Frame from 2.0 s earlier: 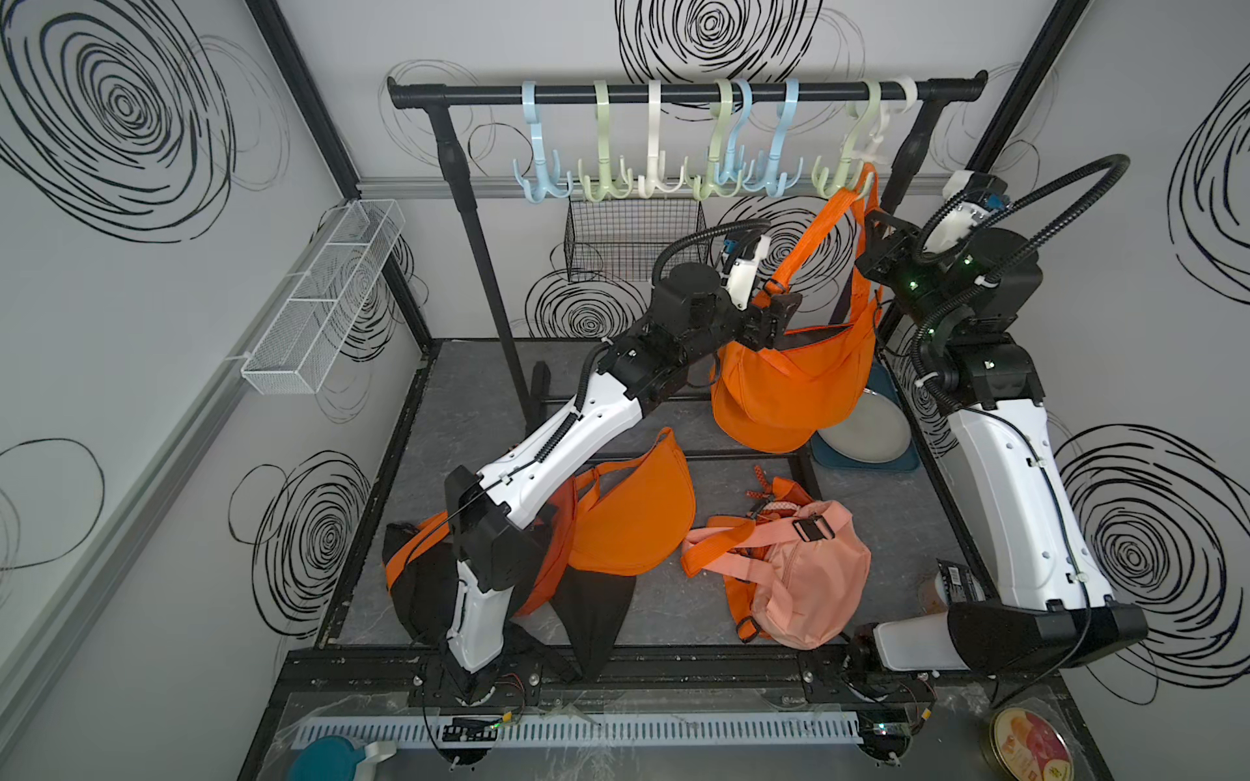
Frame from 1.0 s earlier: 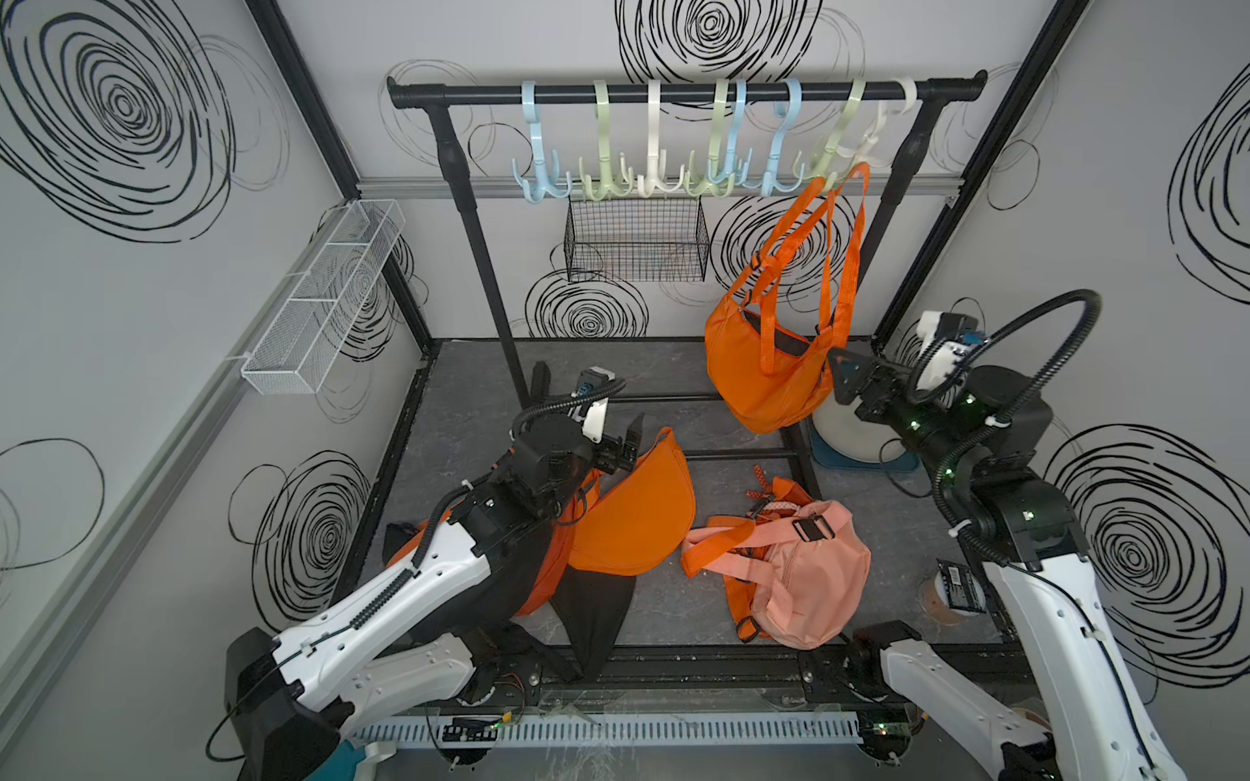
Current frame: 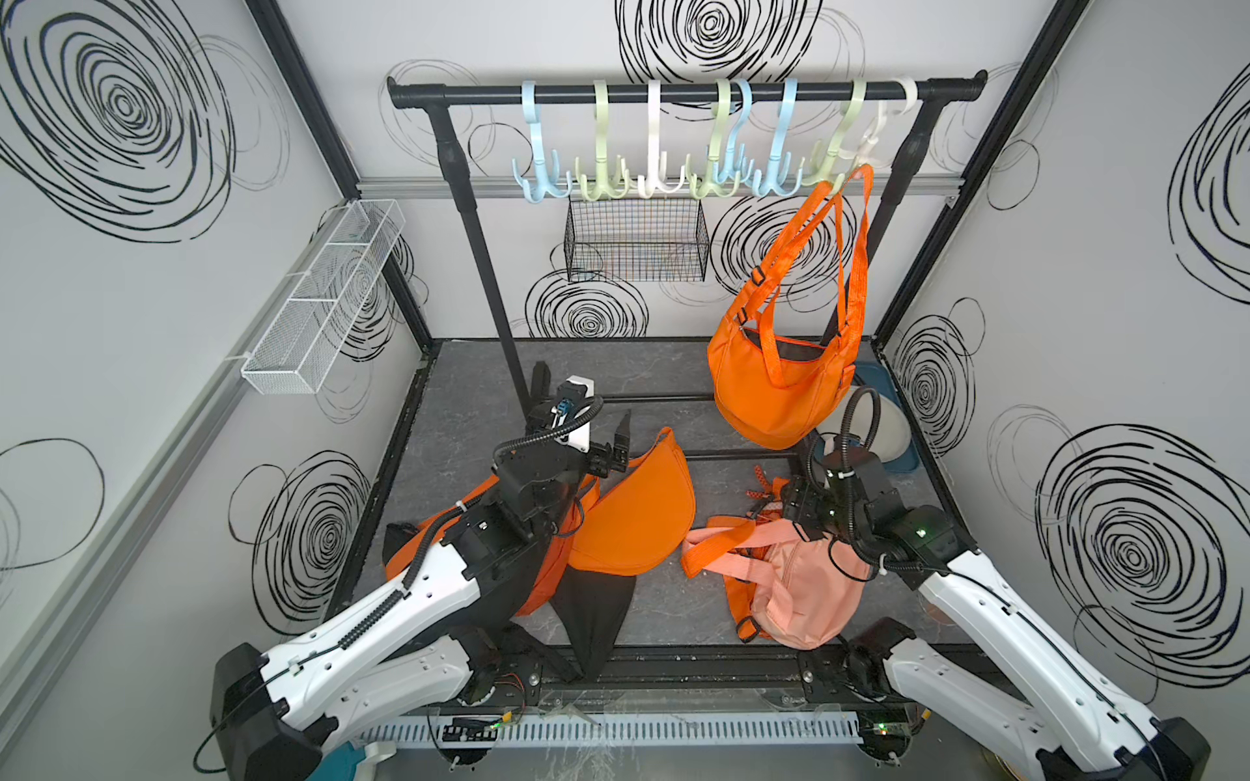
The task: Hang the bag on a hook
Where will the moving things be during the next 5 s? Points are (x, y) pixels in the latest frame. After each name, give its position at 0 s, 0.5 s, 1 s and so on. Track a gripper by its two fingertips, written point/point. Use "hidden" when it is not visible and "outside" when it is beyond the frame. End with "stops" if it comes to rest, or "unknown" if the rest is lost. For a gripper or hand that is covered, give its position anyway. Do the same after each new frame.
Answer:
pink shoulder bag: (803, 570) (803, 574) (800, 573) (798, 571) (796, 568) (788, 563) (769, 541) (764, 521) (753, 505) (749, 485) (749, 437)
left gripper: (584, 412)/(629, 410) (586, 412)/(631, 410) (587, 412)/(632, 411) (589, 413)/(634, 413) (592, 414)/(637, 416) (597, 416)/(641, 421) (644, 442)/(681, 466) (706, 490)/(738, 513) (707, 469)/(725, 485) (701, 445)/(710, 451) (716, 388)/(723, 394)
right gripper: (789, 461)/(783, 506) (783, 515)/(775, 549) (754, 529)/(751, 566) (736, 536)/(740, 570) (728, 525)/(737, 548) (727, 487)/(733, 499) (759, 426)/(763, 435) (771, 392)/(773, 402) (781, 382)/(783, 392) (797, 363)/(799, 373) (812, 314)/(813, 324)

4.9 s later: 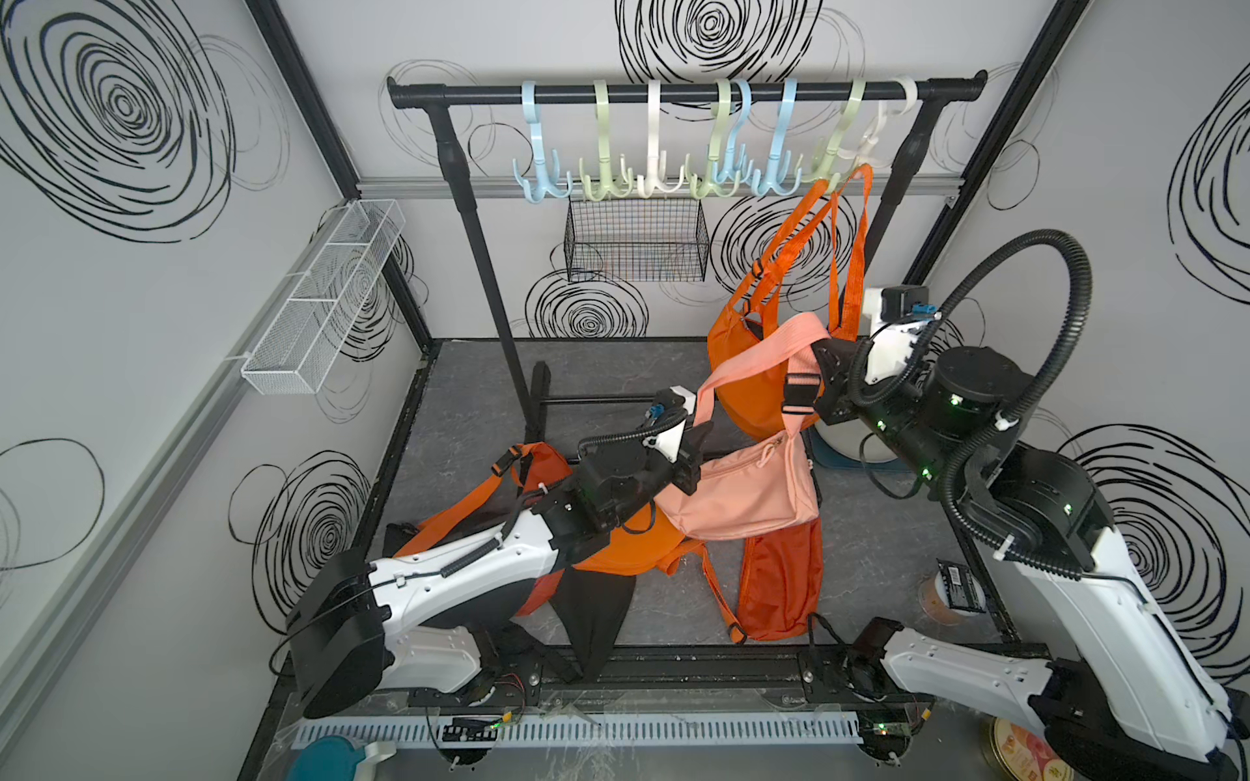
pink shoulder bag: (748, 463) (751, 367) (774, 336) (781, 340) (773, 336) (766, 342) (761, 353) (756, 361) (741, 356) (729, 348) (723, 340)
left gripper: (703, 418)/(711, 424) (750, 306)/(758, 311) (780, 269)/(788, 273) (791, 278)/(799, 282) (785, 278)/(793, 282) (781, 278)/(789, 282) (781, 280)/(789, 284) (777, 278)/(791, 285) (743, 294)/(770, 303) (681, 349)/(720, 362) (611, 417)/(658, 436)
right gripper: (812, 342)/(814, 351) (810, 238)/(810, 247) (820, 185)/(820, 195) (805, 181)/(807, 191) (790, 180)/(791, 189) (786, 191)/(786, 200) (784, 210)/(784, 220) (783, 236)/(785, 250) (797, 253)/(804, 288) (773, 342)/(782, 388) (717, 476)/(722, 517)

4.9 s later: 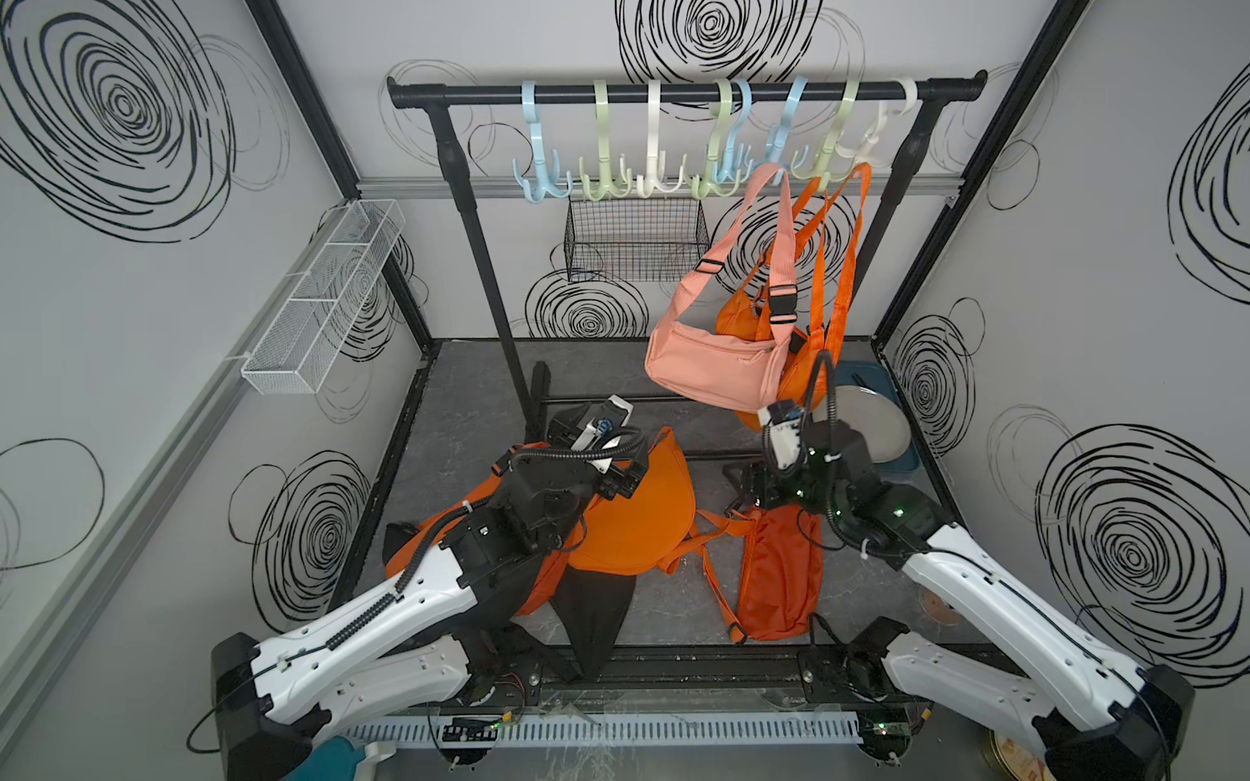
left gripper: (615, 418)/(660, 435) (600, 413)/(651, 436) (585, 409)/(642, 437) (576, 406)/(637, 437) (577, 406)/(638, 437) (578, 406)/(639, 437) (579, 407)/(640, 439) (581, 408)/(642, 440) (583, 409)/(644, 442) stops
right gripper: (725, 469)/(728, 512) (698, 495)/(705, 533) (670, 521)/(682, 554) (650, 525)/(666, 562) (644, 512)/(661, 557) (660, 506)/(672, 544) (674, 502)/(680, 529) (670, 517)/(678, 547) (684, 515)/(689, 549) (692, 518)/(692, 539) (695, 525)/(697, 535)

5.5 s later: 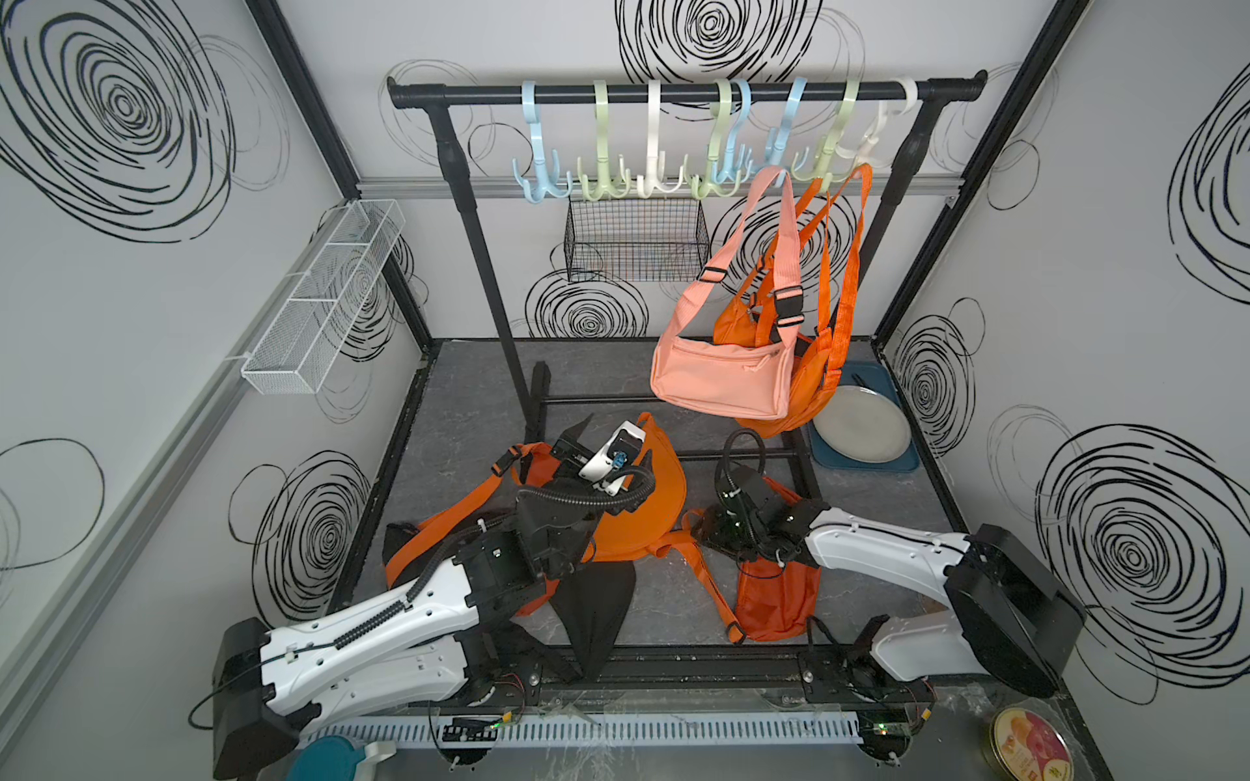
red-orange shoulder bag: (766, 558) (746, 545) (727, 531) (727, 502) (726, 479) (720, 480) (716, 478) (713, 476) (722, 454) (736, 365) (745, 311)
left gripper: (594, 412)/(650, 449) (637, 442)/(687, 492) (680, 472)/(724, 535) (670, 461)/(721, 512) (656, 447)/(714, 488) (655, 446)/(708, 484) (658, 442)/(695, 467) (661, 437)/(683, 450) (677, 403)/(688, 409) (707, 309)/(717, 314) (736, 250)/(746, 254)
right gripper: (691, 527)/(695, 535) (698, 470)/(701, 477) (704, 412)/(706, 420) (721, 388)/(723, 396) (734, 374)/(736, 382) (732, 371)/(734, 379) (729, 372)/(731, 380) (727, 372)/(729, 380) (745, 328)/(746, 336) (757, 210)/(756, 219) (762, 138)/(760, 148)

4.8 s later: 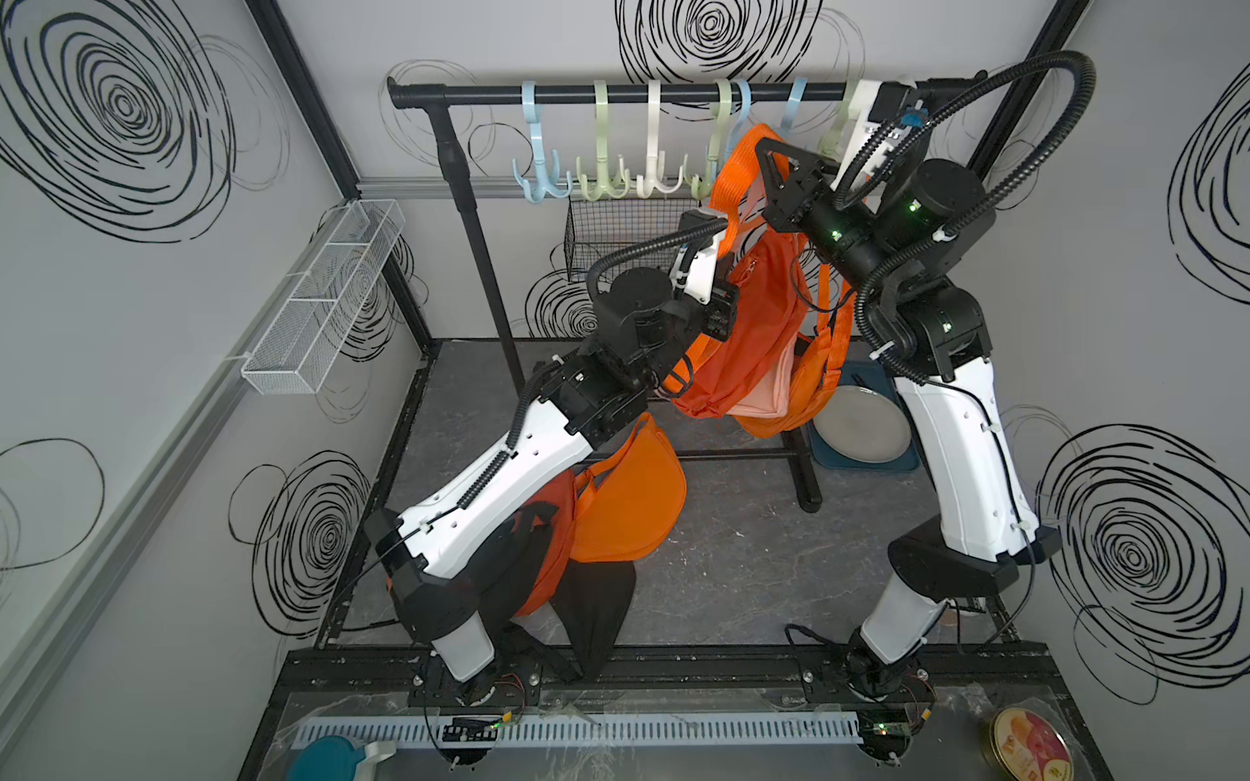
red-orange shoulder bag: (742, 308) (745, 314) (740, 322) (744, 333) (747, 333) (753, 329) (749, 323) (742, 326) (740, 333) (742, 337) (743, 344)
left gripper: (725, 254)/(734, 258) (741, 248)/(751, 251) (736, 246)/(746, 250) (738, 272)/(748, 276) (745, 268)/(755, 272) (753, 259)/(764, 263) (752, 250)/(762, 254) (738, 249)/(747, 253) (730, 251)/(740, 255) (715, 239)/(725, 243) (697, 225)/(707, 229)
right gripper: (760, 141)/(758, 150) (761, 139)/(759, 148) (752, 146)/(750, 156) (757, 167)/(755, 175) (764, 164)/(762, 173) (769, 154)/(767, 164) (764, 151)/(762, 161) (761, 164)/(759, 173) (768, 178)/(766, 187) (765, 170)/(763, 180) (739, 163)/(737, 172)

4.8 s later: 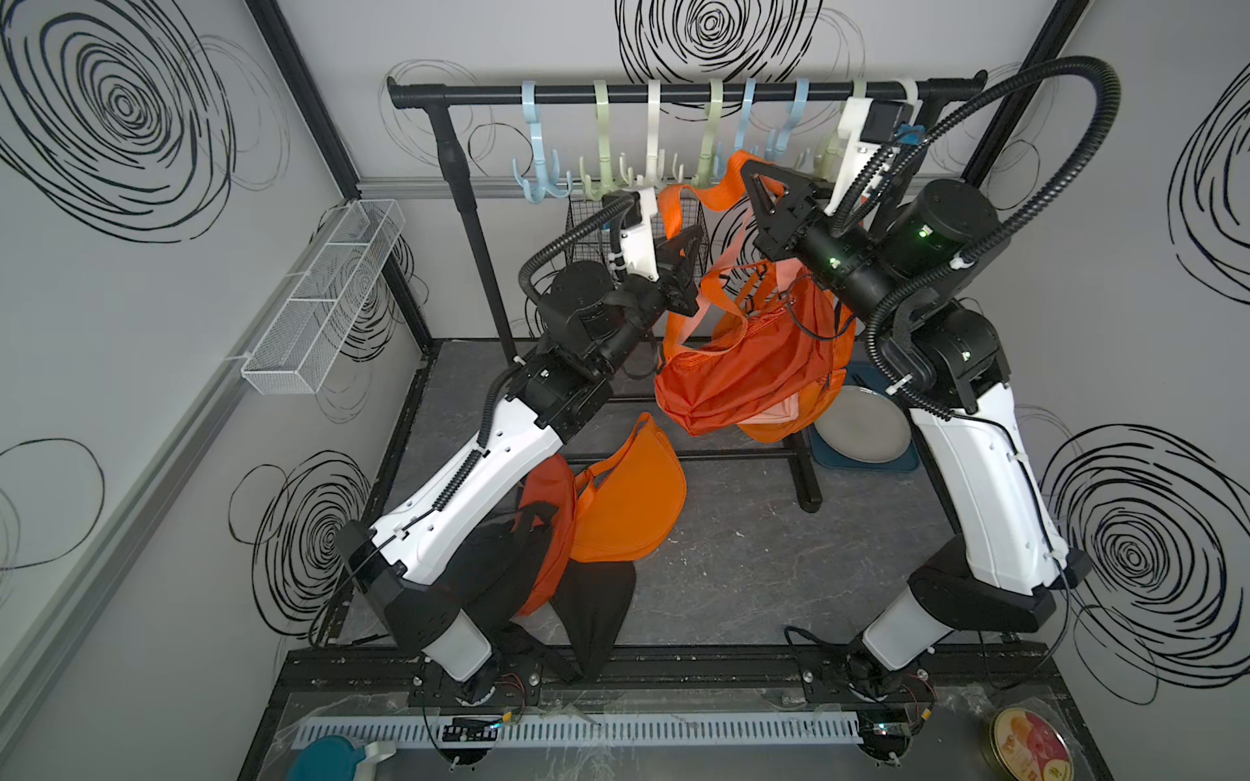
red-orange shoulder bag: (742, 349) (743, 335) (722, 323) (706, 331) (710, 347) (707, 351) (696, 348) (681, 355) (667, 356) (656, 345) (652, 342)
left gripper: (691, 225)/(701, 228) (705, 226)/(716, 230) (705, 216)/(715, 220) (702, 220)/(712, 225) (704, 252)/(714, 256) (692, 261)/(702, 265) (675, 255)/(685, 259) (667, 259)/(679, 262) (639, 288)/(670, 298) (570, 340)/(595, 359) (473, 402)/(516, 455)
right gripper: (746, 162)/(744, 172) (730, 163)/(728, 173) (724, 163)/(722, 173) (723, 176)/(721, 186) (719, 204)/(718, 212) (719, 209)/(719, 217) (709, 210)/(709, 218) (693, 223)/(691, 234) (739, 250)/(750, 302) (658, 413)/(651, 463) (549, 488)/(535, 527)

